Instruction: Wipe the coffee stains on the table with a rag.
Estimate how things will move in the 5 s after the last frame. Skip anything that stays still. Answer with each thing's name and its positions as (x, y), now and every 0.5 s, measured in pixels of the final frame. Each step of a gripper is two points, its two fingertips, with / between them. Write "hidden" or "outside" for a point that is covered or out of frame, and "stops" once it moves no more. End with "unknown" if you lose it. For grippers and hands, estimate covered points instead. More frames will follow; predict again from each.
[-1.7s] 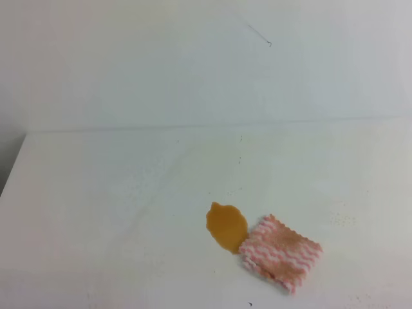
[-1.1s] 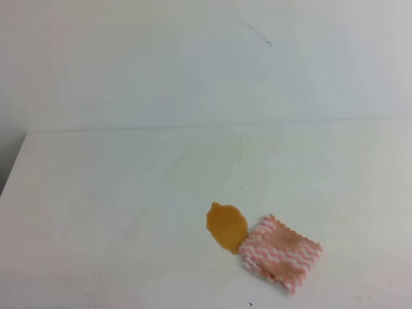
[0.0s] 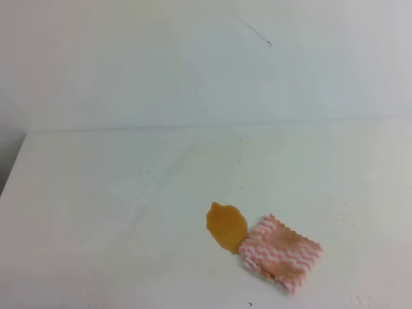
pink and white striped rag: (281, 253) (281, 253) (281, 253) (281, 253) (281, 253) (272, 246) (252, 230) (231, 214) (249, 209) (301, 207) (236, 248)
robot's right gripper: outside outside outside (396, 171)/(399, 169) (289, 248)/(310, 216) (267, 260)/(285, 229) (277, 233)/(280, 229) (249, 203)/(251, 201) (204, 235)/(206, 233) (293, 221)/(295, 219) (239, 260)/(241, 257)

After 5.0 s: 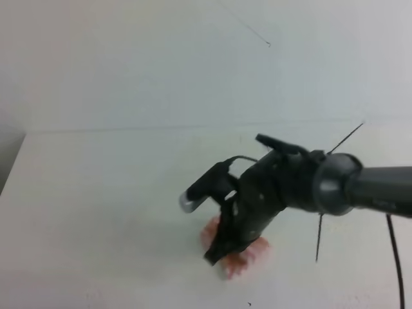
pink and white striped rag: (236, 248) (283, 231) (331, 214) (379, 260) (219, 281) (263, 188) (265, 227) stops
robot's right gripper: (239, 260)/(241, 257) (194, 284)/(196, 281) (325, 201)/(328, 199) (364, 241)/(367, 239) (231, 260)/(234, 257) (256, 175)/(261, 172) (250, 175)/(279, 164) (381, 42)/(391, 37) outside outside outside

